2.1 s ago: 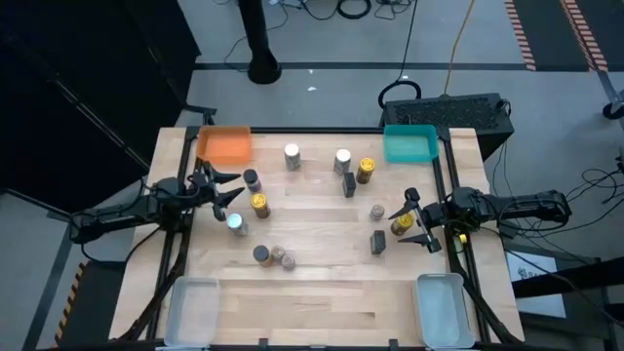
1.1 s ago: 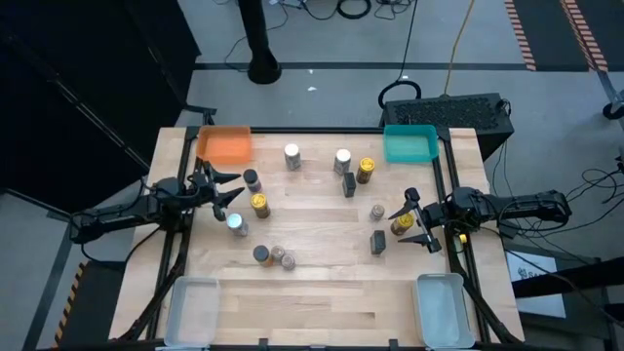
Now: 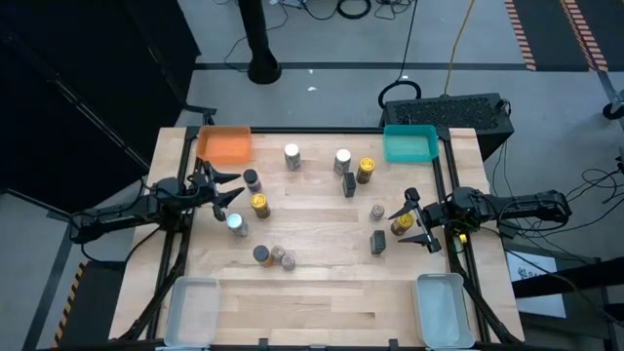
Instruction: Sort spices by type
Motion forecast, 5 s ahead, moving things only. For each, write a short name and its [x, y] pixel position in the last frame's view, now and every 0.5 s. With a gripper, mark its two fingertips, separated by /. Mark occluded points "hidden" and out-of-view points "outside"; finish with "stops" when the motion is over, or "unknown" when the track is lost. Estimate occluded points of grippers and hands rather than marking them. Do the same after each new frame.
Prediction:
robot's left gripper: [242, 177]/[245, 190] [242, 177]/[245, 189] [242, 177]/[245, 189] [242, 177]/[245, 189] [241, 180]/[240, 192] [242, 186]/[239, 199] [263, 173]/[264, 187] [265, 175]/[265, 188] [262, 169]/[266, 181] [254, 169]/[259, 182] [248, 156]/[255, 169]
robot's right gripper: [397, 241]/[388, 220] [397, 241]/[388, 220] [397, 241]/[388, 220] [396, 240]/[389, 220] [397, 218]/[394, 196] [391, 188]/[392, 169] [370, 161]/[378, 147] [362, 150]/[373, 138] [361, 152]/[371, 136] [354, 146]/[363, 135] [344, 160]/[359, 153]

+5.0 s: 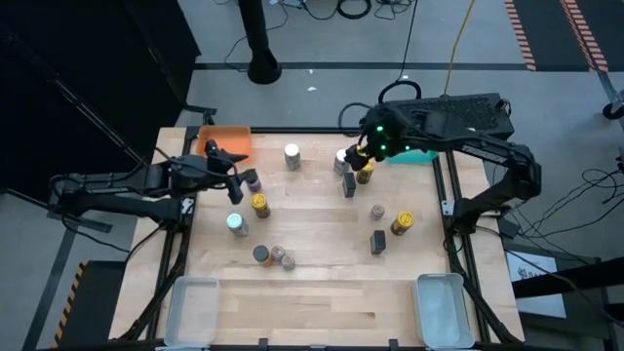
robot's right gripper: [344, 160]/[359, 153] [346, 182]/[364, 176] [342, 189]/[360, 183] [341, 186]/[358, 179] [339, 189]/[355, 181] [338, 187]/[354, 179] [341, 192]/[350, 187] [340, 192]/[344, 189] [338, 210]/[341, 205] [362, 226]/[365, 221] [415, 263]/[421, 260]

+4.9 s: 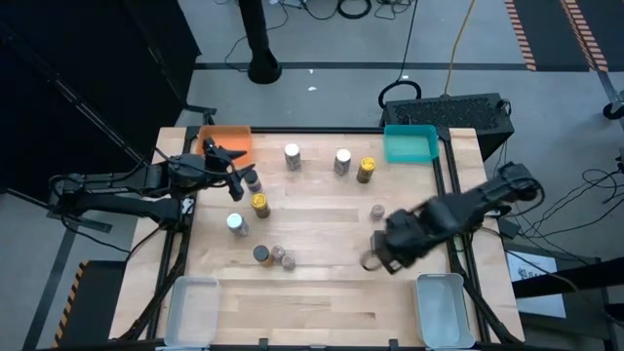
robot's left gripper: [248, 152]/[255, 165] [248, 153]/[256, 165] [249, 151]/[257, 162] [249, 151]/[257, 162] [249, 151]/[256, 163] [249, 151]/[256, 163] [249, 151]/[257, 163] [249, 151]/[257, 163] [269, 169]/[273, 181] [304, 170]/[308, 185] [334, 144]/[337, 158]
robot's right gripper: [406, 259]/[412, 255] [429, 286]/[435, 284] [437, 298]/[444, 296] [429, 301]/[435, 299] [431, 298]/[438, 297] [427, 301]/[434, 300] [423, 302]/[436, 300] [430, 277]/[445, 275] [391, 231]/[403, 222] [396, 186]/[408, 176] [386, 184]/[397, 171]

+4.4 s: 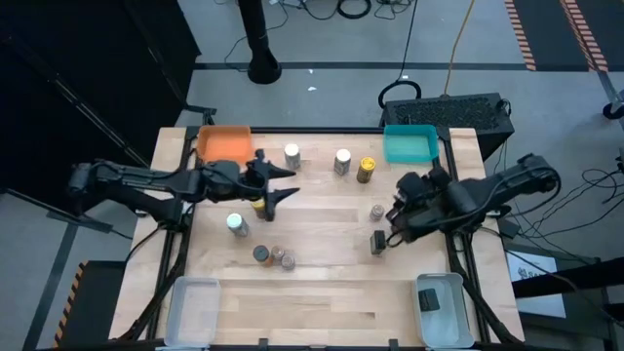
robot's left gripper: [297, 174]/[301, 188] [329, 148]/[331, 163] [345, 139]/[348, 152] [342, 139]/[347, 157] [342, 143]/[349, 160] [341, 146]/[347, 163] [340, 146]/[345, 163] [331, 136]/[335, 147] [333, 149]/[333, 149] [330, 150]/[330, 150] [333, 138]/[333, 138]
robot's right gripper: [396, 195]/[407, 184] [385, 183]/[397, 171] [394, 176]/[405, 164] stops

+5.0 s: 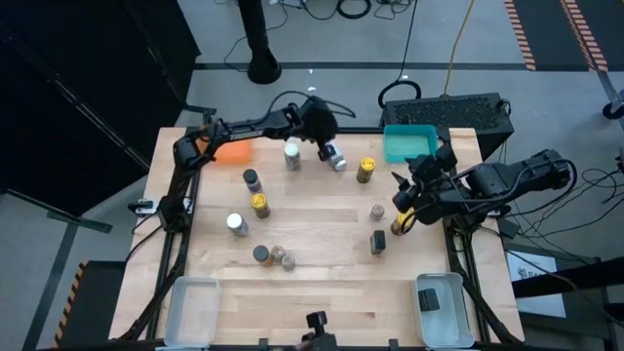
robot's left gripper: [333, 138]/[333, 138] [333, 150]/[333, 150] [331, 150]/[331, 150] [324, 156]/[324, 156] [333, 148]/[333, 148] [334, 150]/[336, 151] [336, 156]/[338, 156] [336, 151]/[337, 153] [279, 159]/[281, 161] [266, 158]/[268, 161] [266, 159]/[268, 162]
robot's right gripper: [393, 172]/[405, 161] [387, 161]/[394, 155] [389, 157]/[391, 155] [389, 157]/[392, 154] [389, 157]/[391, 154] [389, 156]/[391, 153] [388, 156]/[391, 153] [387, 154]/[389, 152] [341, 147]/[341, 147] [336, 147]/[336, 147] [337, 157]/[337, 157]

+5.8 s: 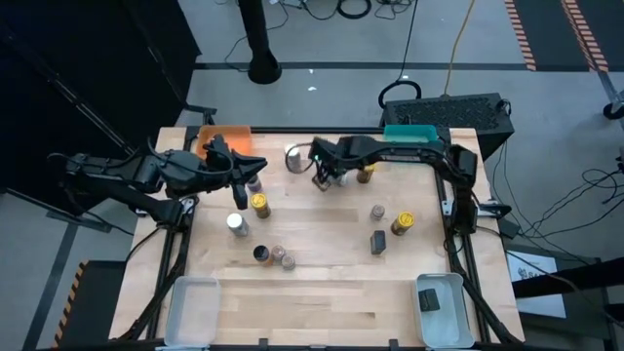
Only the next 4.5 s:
white-capped spice bottle: [335, 174] [329, 192] [327, 198] stops
robot's left gripper: [266, 158]/[268, 162] [266, 160]/[268, 163] [286, 173]/[287, 176] [311, 226]/[311, 229] [320, 228]/[319, 231] [326, 191]/[325, 193] [331, 189]/[324, 199] [330, 192]/[321, 203] [331, 196]/[323, 207] [329, 204]/[321, 213]
robot's right gripper: [331, 167]/[331, 167] [329, 186]/[329, 186] [346, 182]/[346, 182] [368, 194]/[368, 194] [369, 196]/[369, 196] [370, 192]/[370, 192] stops

